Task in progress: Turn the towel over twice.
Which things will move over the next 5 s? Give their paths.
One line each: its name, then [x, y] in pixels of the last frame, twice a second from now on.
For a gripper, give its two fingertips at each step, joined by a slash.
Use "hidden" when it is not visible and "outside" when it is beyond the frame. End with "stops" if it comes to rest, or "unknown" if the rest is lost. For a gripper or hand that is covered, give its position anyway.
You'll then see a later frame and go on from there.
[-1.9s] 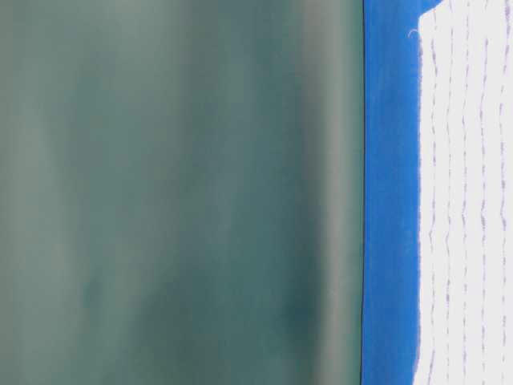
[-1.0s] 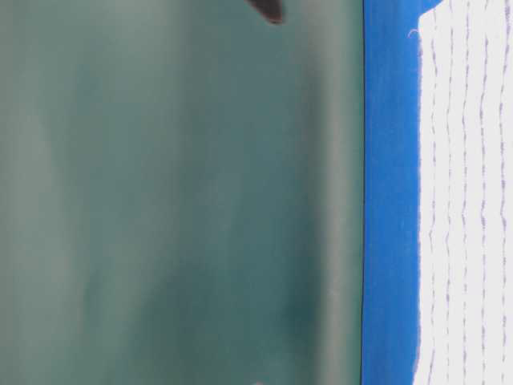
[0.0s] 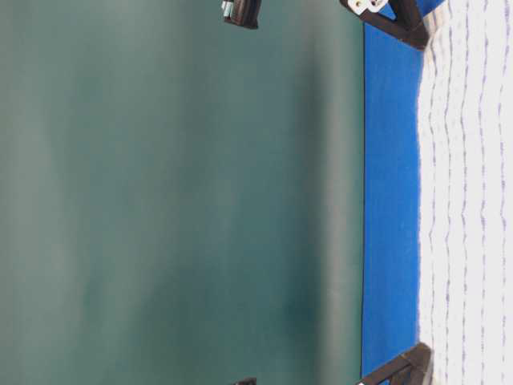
white towel with blue stripes: [475, 197] [475, 197] [397, 198] [320, 200] [262, 200] [305, 192] [394, 196] [457, 191] [464, 192] [470, 192] [470, 192]
left gripper: [428, 350]/[422, 346] [420, 354]/[417, 351] [321, 348]/[318, 345] [222, 341]/[218, 338] [150, 340]/[146, 336] [192, 359]/[188, 355] outside outside outside outside outside
right gripper: [426, 42]/[422, 47] [423, 43]/[419, 48] [321, 46]/[317, 51] [217, 49]/[214, 54] [146, 43]/[142, 48] [204, 2]/[199, 6] outside outside outside outside outside

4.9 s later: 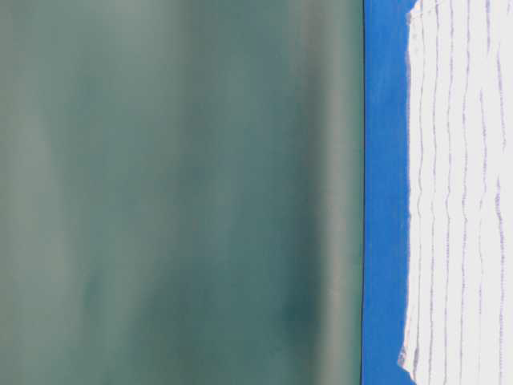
white towel with blue stripes: [470, 192] [470, 192] [470, 192] [470, 192] [470, 192] [470, 192] [454, 193] [398, 193] [325, 194] [320, 196] [408, 193]
left gripper: outside outside outside [323, 372]/[312, 368] [399, 344]/[393, 339] [414, 347]/[410, 342] [381, 344]/[377, 339] [292, 338]/[288, 334] [212, 351]/[208, 346] [176, 371]/[171, 367] outside
right gripper: outside outside outside [311, 36]/[306, 41] [404, 32]/[400, 38] [421, 21]/[417, 27] [392, 25]/[388, 30] [304, 32]/[300, 37] [209, 30]/[205, 36] [168, 12]/[163, 18] outside

